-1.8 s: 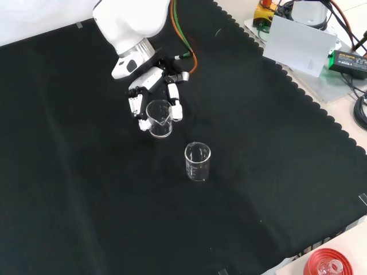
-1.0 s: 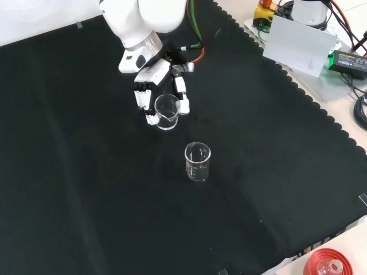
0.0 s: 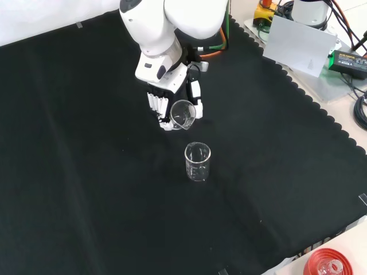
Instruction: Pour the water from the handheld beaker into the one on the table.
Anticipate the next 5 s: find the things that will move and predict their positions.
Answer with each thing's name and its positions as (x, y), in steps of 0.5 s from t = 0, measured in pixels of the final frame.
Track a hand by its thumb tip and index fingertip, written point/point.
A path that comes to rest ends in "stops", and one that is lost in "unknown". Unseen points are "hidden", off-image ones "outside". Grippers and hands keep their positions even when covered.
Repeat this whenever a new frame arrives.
clear glass beaker: (182, 115) (187, 120) (187, 123) (189, 125) (189, 126) (190, 127) (189, 128) (189, 129) (190, 128) (193, 128) (196, 129)
white five-fingered robot hand: (198, 116)/(170, 128) (202, 121)/(174, 133) (202, 122)/(174, 135) (202, 123)/(174, 137) (203, 123)/(175, 138) (203, 123)/(174, 138) (202, 124)/(174, 139) (202, 124)/(174, 139) (203, 123)/(175, 139) (205, 123)/(177, 139) (208, 123)/(181, 140)

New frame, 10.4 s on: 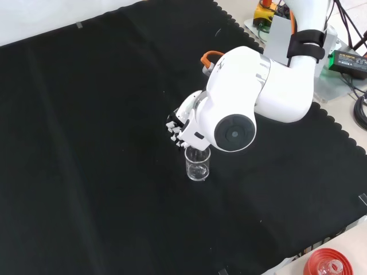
clear glass beaker: hidden hidden hidden hidden hidden hidden hidden (196, 135) (195, 131) (194, 126) (194, 122)
white five-fingered robot hand: (207, 127)/(185, 146) (207, 127)/(185, 146) (207, 127)/(185, 147) (206, 127)/(184, 147) (205, 127)/(183, 147) (205, 127)/(183, 146) (205, 126)/(183, 146) (206, 126)/(183, 146) (206, 122)/(181, 141) (206, 118)/(179, 137) (206, 115)/(178, 133)

